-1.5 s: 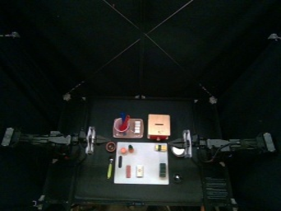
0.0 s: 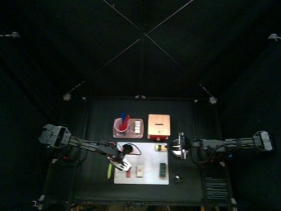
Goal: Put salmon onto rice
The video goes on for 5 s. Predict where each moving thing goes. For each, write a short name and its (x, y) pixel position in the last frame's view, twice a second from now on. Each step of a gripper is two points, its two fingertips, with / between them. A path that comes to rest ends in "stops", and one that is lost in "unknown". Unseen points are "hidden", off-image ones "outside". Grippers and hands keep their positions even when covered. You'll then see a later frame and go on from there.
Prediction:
salmon slice: (128, 171) (128, 171) (128, 171) (128, 171) (129, 171) (137, 171) stops
robot's left gripper: (122, 169)/(123, 169) (122, 166)/(130, 169) (125, 172)/(134, 175) (125, 171)/(134, 172) (126, 171)/(132, 172) (136, 171)/(142, 173) (137, 170)/(144, 171) (138, 170)/(145, 172) (137, 171)/(143, 172) (135, 171)/(143, 172) (135, 169)/(145, 171)

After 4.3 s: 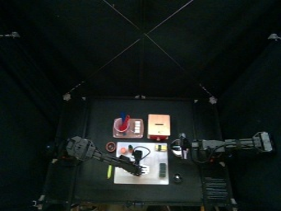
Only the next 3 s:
robot's left gripper: (136, 171)/(143, 172) (134, 170)/(144, 172) (134, 168)/(144, 170) (136, 161)/(145, 167) (134, 153)/(139, 163) (124, 150)/(125, 161) (118, 152)/(115, 163)
robot's right gripper: (168, 148)/(168, 147) (168, 148)/(168, 147) (168, 148)/(168, 147) (168, 148)/(168, 147) (167, 150)/(167, 150) (166, 151)/(166, 150) (163, 156)/(162, 156)

